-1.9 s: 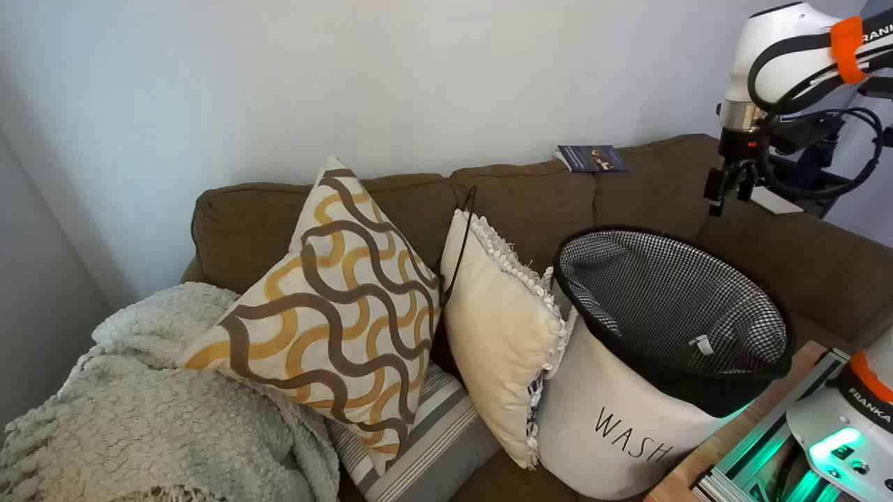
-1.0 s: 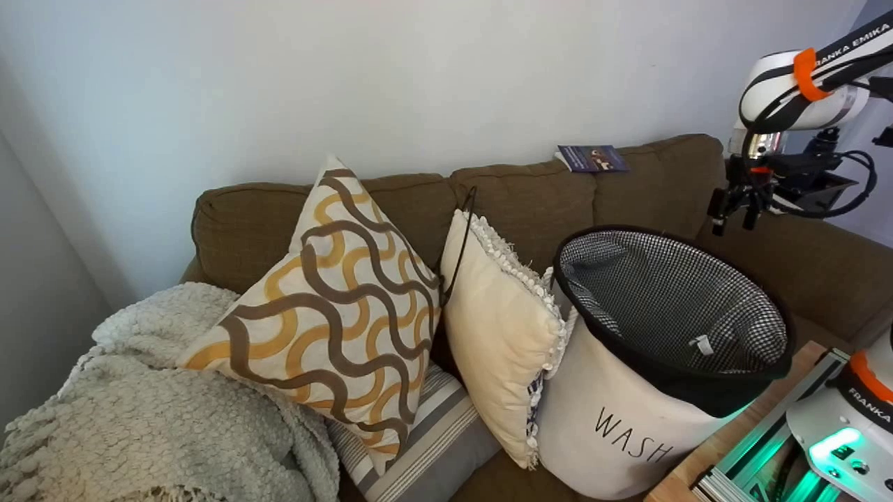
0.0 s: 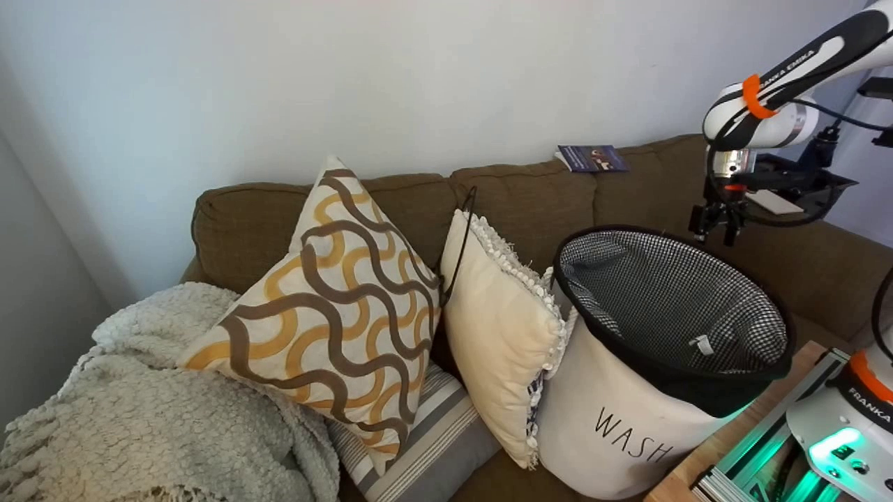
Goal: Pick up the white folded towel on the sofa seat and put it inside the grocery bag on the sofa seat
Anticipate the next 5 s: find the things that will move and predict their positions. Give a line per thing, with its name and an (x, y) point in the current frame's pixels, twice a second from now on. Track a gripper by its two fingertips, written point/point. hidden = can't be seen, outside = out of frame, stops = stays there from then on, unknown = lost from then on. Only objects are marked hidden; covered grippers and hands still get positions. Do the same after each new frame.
gripper: (728, 246)/(702, 251) (702, 271)/(684, 276) (688, 264)/(668, 271) (664, 270)/(642, 276) (657, 266)/(635, 271) (645, 273)/(618, 271) (631, 278)/(605, 274) (619, 284)/(592, 277) (618, 307)/(591, 301) stops

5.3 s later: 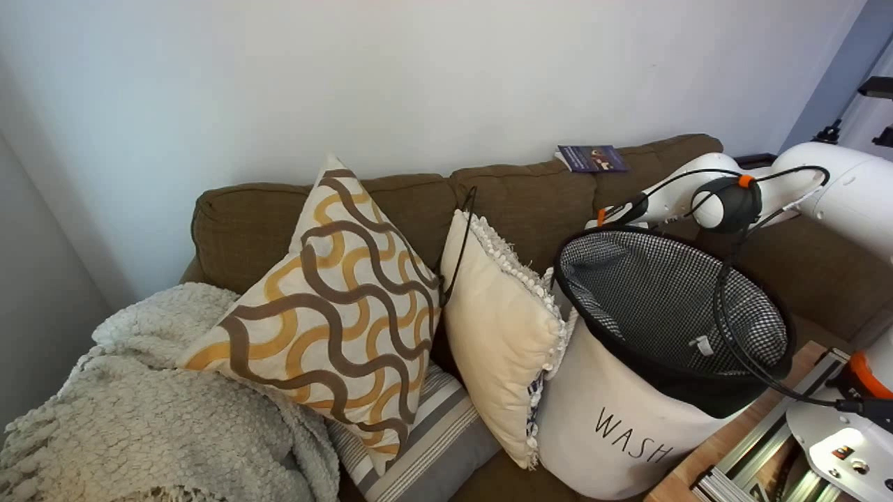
gripper: (621, 315)/(595, 309) (616, 321)/(604, 319) (610, 312)/(589, 309) (607, 307)/(580, 303) (606, 311)/(579, 307) (603, 315)/(585, 313) (598, 319)/(596, 319) (598, 313)/(597, 313) (599, 296)/(597, 296) (609, 287)/(607, 287) (624, 287)/(622, 287)

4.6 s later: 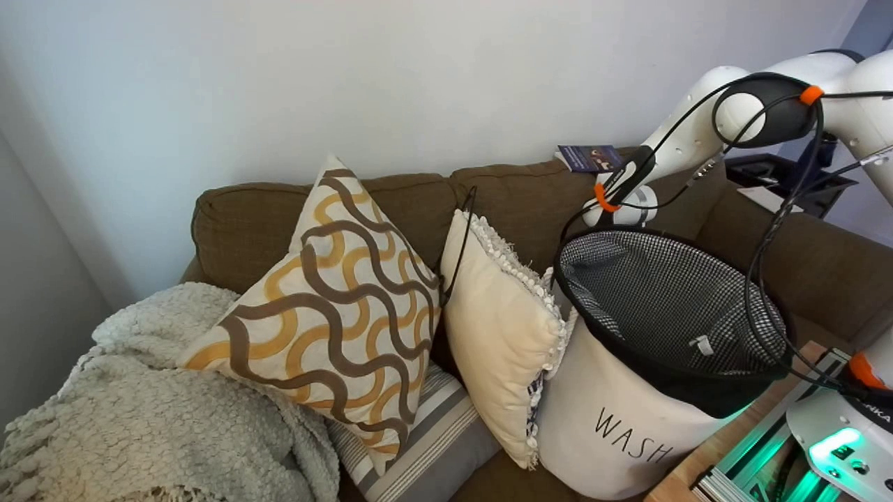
white towel: hidden hidden hidden hidden hidden (749, 258) (725, 212) (716, 199) (674, 203) (644, 202) (624, 203)
gripper: (611, 287)/(609, 287) (637, 287)/(636, 287) (700, 289)/(698, 289) (743, 285)/(742, 284) (733, 284)/(732, 283) (775, 229)/(773, 228) (770, 146)/(767, 145) (755, 135)/(753, 134) (695, 148)/(692, 148) (677, 144)/(675, 144) (633, 134)/(630, 133)

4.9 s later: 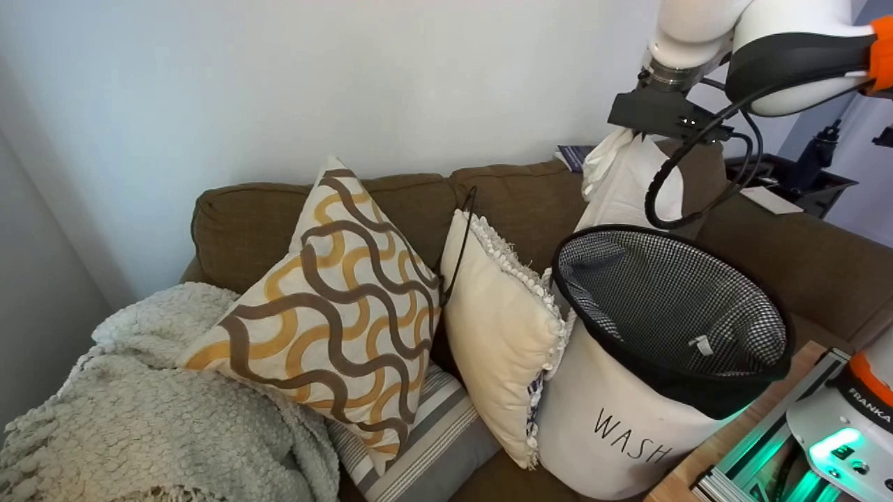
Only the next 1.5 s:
white towel: (625, 199) (618, 227) (612, 255) (607, 273)
gripper: (641, 137)/(639, 136) (573, 146)/(571, 144) (616, 245)/(614, 243) (681, 273)/(678, 272)

